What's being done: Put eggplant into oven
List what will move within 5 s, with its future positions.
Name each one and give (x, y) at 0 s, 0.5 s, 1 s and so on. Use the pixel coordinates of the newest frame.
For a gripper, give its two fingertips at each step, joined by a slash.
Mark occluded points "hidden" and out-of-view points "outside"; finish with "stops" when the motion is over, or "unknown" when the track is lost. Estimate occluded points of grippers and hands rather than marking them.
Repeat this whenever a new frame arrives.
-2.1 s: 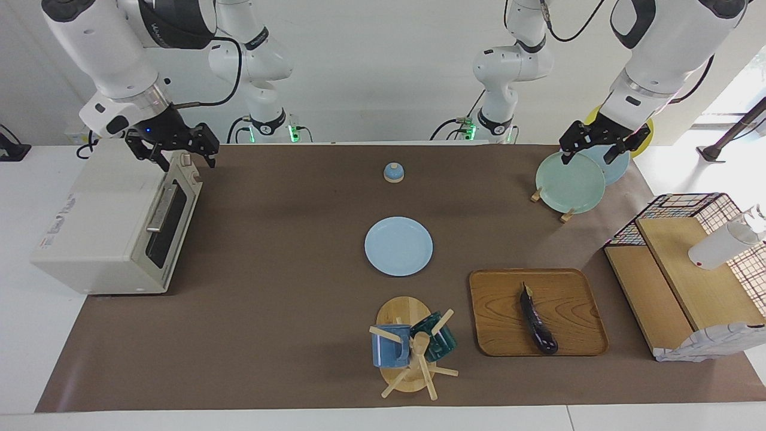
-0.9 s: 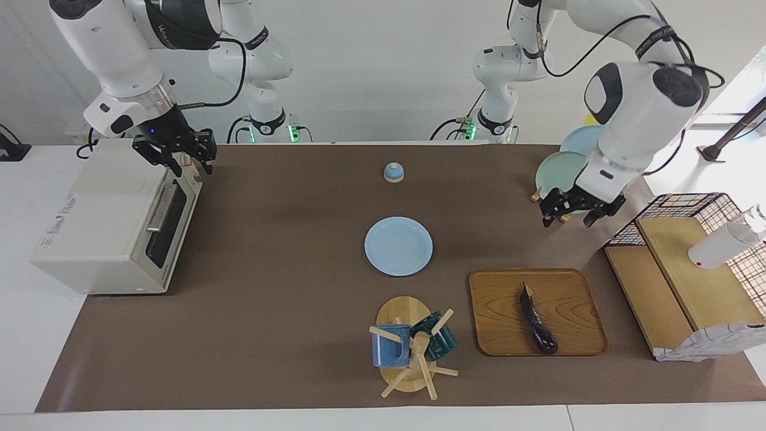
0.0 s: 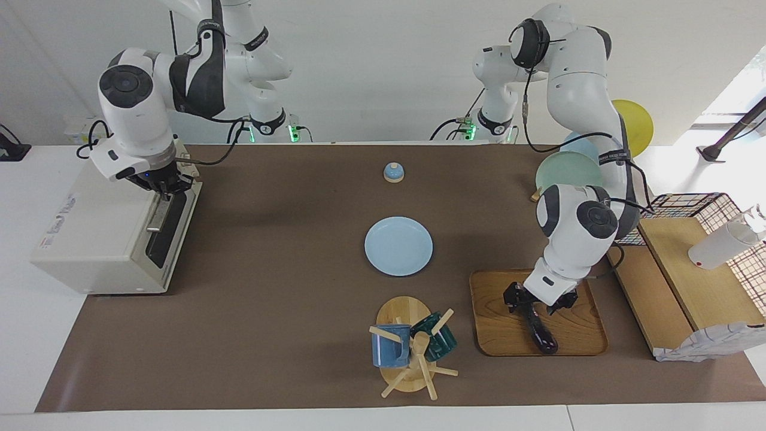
dark purple eggplant: (537, 321) (537, 321) (535, 323) (514, 289) (456, 238) (404, 228) (396, 234) (397, 238) stops
oven door with glass window: (169, 223) (169, 223) (170, 223) (183, 226) (194, 233) (201, 239) (206, 242) stops
robot's left gripper: (514, 311)/(550, 313) (512, 313)/(546, 315) (524, 316)/(535, 316) (520, 289)/(531, 289) (441, 223)/(453, 222) (387, 218)/(397, 218) (387, 228)/(397, 228) (388, 232)/(398, 232) (422, 236)/(455, 233) (506, 208)/(544, 207) (527, 184)/(566, 183)
robot's right gripper: (165, 198)/(165, 198) (156, 204)/(157, 204) (167, 208)/(167, 208) (206, 219)/(207, 219) (226, 232)/(227, 232) (241, 245)/(241, 245) (251, 249)/(251, 249) (289, 246)/(289, 246) (279, 242)/(293, 241) (329, 224)/(365, 220) (413, 228)/(445, 225)

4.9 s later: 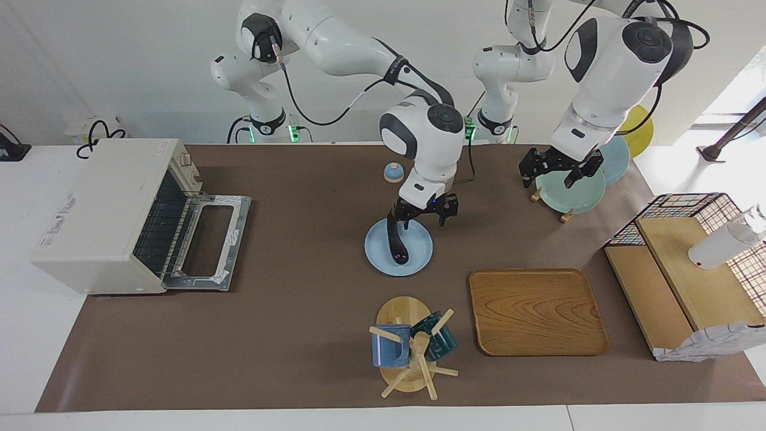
dark purple eggplant: (396, 241) (396, 241) (396, 241) (396, 241) (388, 241) (364, 244) (276, 254) (201, 233) (162, 232) (145, 230) (148, 228)
light blue plate: (399, 245) (399, 245) (399, 245) (399, 246) (392, 248) (373, 250) (290, 251) (216, 231) (178, 228) (160, 227) (161, 224)
robot's left gripper: (529, 186)/(567, 185) (529, 172)/(568, 171) (533, 164)/(573, 164) (535, 166)/(574, 166) (535, 166)/(574, 166) (535, 166)/(574, 166) (535, 166)/(575, 166) (542, 167)/(581, 166) (544, 167)/(584, 167) stops
robot's right gripper: (405, 228)/(438, 226) (415, 237)/(444, 235) (423, 243)/(440, 241) (426, 245)/(437, 243) (430, 245)/(431, 244) (406, 244)/(406, 244) (325, 245)/(326, 245) (253, 224)/(254, 224) (210, 217)/(211, 217) (193, 221)/(194, 221) (196, 220)/(197, 220)

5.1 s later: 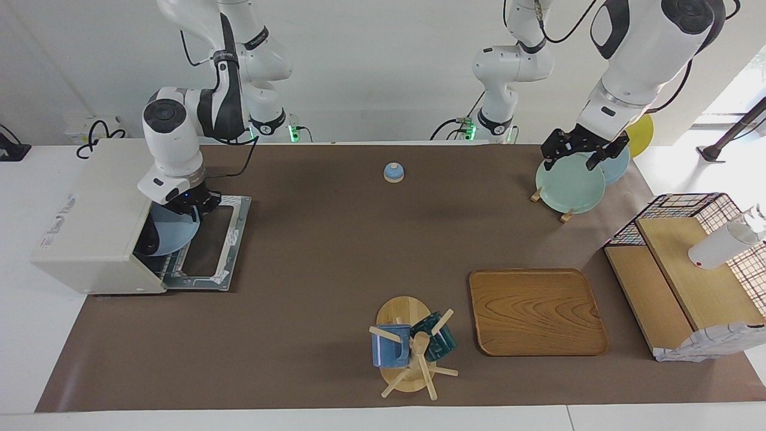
dark purple eggplant: (148, 227) (171, 223) (170, 221) (170, 221) (171, 221) (171, 221) (169, 221) (160, 220) (148, 220) hidden hidden
light blue plate: (162, 224) (167, 223) (169, 223) (169, 223) (169, 223) (169, 223) (167, 222) (159, 221) (147, 219) (140, 218) (139, 218)
oven door with glass window: (207, 242) (207, 242) (207, 242) (207, 242) (207, 242) (207, 242) (205, 241) (197, 235) (183, 226) (173, 223) (169, 223)
robot's right gripper: (195, 220)/(199, 219) (195, 219)/(203, 218) (238, 225)/(239, 225) (258, 244)/(258, 244) (252, 244)/(253, 244) (247, 243)/(248, 243) (243, 243)/(244, 243) (228, 234)/(229, 234) (189, 217)/(190, 217) (170, 212)/(171, 212) (171, 204)/(174, 204)

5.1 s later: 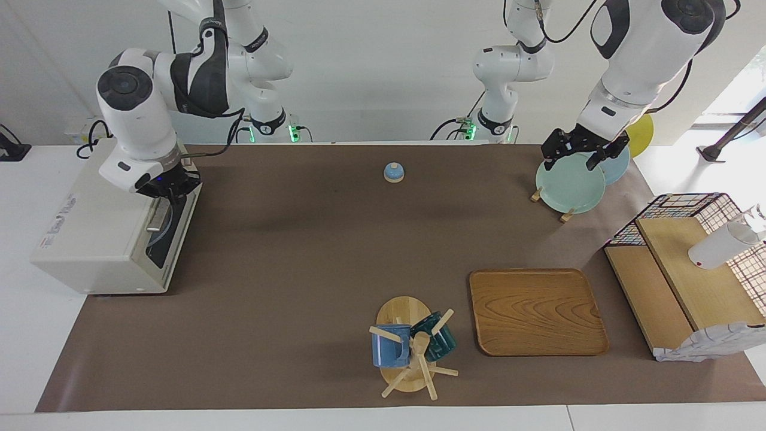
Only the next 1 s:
robot's right gripper: (172, 202)/(175, 201) (142, 185)/(179, 182) (146, 175)/(191, 170)

